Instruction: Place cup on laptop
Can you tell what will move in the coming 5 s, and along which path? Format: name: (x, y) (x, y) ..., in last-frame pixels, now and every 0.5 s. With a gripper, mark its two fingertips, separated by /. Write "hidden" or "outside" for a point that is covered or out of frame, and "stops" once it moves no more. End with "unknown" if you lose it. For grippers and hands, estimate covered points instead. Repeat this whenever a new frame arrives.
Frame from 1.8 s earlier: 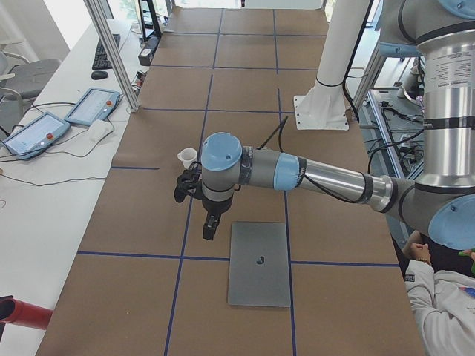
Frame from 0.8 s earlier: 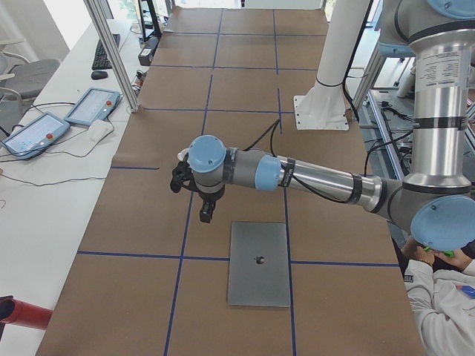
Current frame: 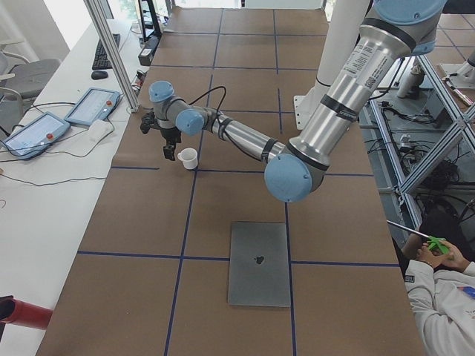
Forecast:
small white cup: (189, 159) (189, 159) (189, 159) (196, 176) (205, 198) (217, 219) (233, 236) (250, 252) (254, 257) stops
robot's left gripper: (173, 160)/(179, 144) (171, 162)/(176, 148) (178, 163)/(182, 153) (171, 159)/(172, 156) (181, 176)/(182, 173) (205, 230)/(206, 227) (229, 246)/(230, 243) (238, 258)/(238, 254) (237, 260)/(237, 256) (238, 258)/(239, 254) (241, 257)/(242, 250)

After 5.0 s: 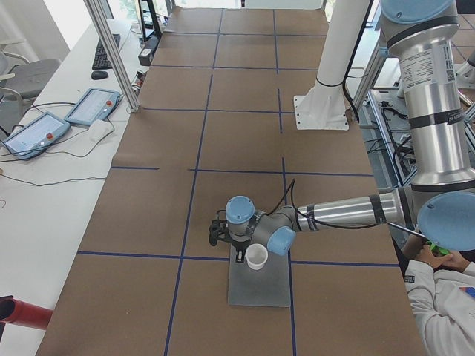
robot's left gripper: (241, 256)/(242, 250) (236, 249)/(240, 232) (220, 252)/(228, 228) (212, 260)/(219, 232) (218, 260)/(224, 231) (220, 251)/(226, 224) (228, 253)/(232, 226) (227, 252)/(231, 225) (228, 254)/(233, 228) (234, 254)/(239, 227) (234, 253)/(239, 226)

